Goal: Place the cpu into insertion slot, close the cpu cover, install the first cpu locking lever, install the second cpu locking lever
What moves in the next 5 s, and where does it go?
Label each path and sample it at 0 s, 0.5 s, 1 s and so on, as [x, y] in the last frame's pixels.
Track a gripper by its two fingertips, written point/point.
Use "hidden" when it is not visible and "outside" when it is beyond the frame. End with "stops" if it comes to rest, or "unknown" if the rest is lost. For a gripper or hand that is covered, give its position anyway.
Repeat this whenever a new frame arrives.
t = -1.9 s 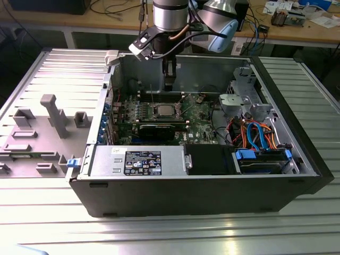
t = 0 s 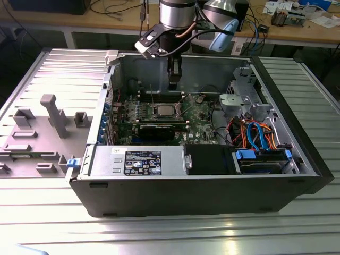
gripper: [172, 89]/[172, 89] [172, 89]/[172, 89] [172, 89]/[172, 89] [179, 90]/[179, 90] [183, 91]/[183, 91] [184, 91]/[184, 91] [185, 92]/[185, 91] [185, 92]/[185, 91] [185, 92]/[185, 91] [187, 92]/[187, 92] [193, 92]/[193, 92]

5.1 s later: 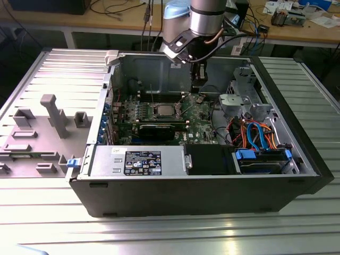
gripper: [194, 93]/[194, 93] [199, 95]/[199, 94] [199, 96]/[199, 96] [199, 98]/[199, 98] [198, 99]/[198, 99] [196, 99]/[196, 99] [196, 99]/[195, 99] [195, 99]/[195, 99] [194, 99]/[194, 99] stops

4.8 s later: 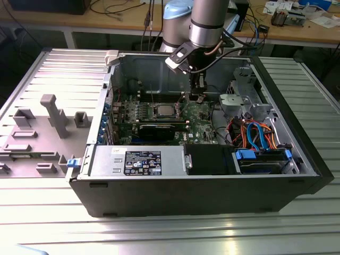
gripper: [193, 99]/[193, 99] [192, 99]/[192, 99] [192, 99]/[192, 99] [191, 99]/[191, 99] [191, 99]/[191, 99] [191, 99]/[191, 99] [189, 99]/[189, 99] [187, 99]/[187, 99] [187, 99]/[187, 99] stops

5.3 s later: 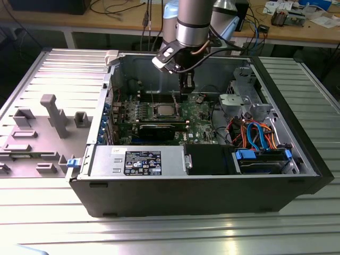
metal cpu cover: [175, 102] [166, 109] stops
gripper: [183, 99]/[183, 99] [181, 99]/[181, 99] [181, 99]/[181, 99] [181, 99]/[181, 99] [180, 99]/[180, 99] [178, 100]/[178, 100] [175, 102]/[175, 102] [171, 103]/[171, 103] stops

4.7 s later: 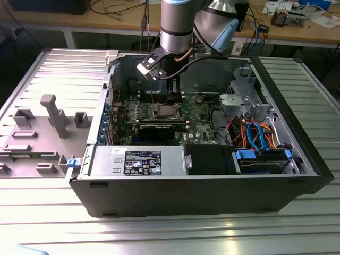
gripper: [170, 103]/[170, 103] [170, 104]/[170, 103] [159, 108]/[159, 108] [159, 109]/[159, 109] [159, 107]/[159, 107] [163, 107]/[163, 107] [165, 107]/[165, 107] stops

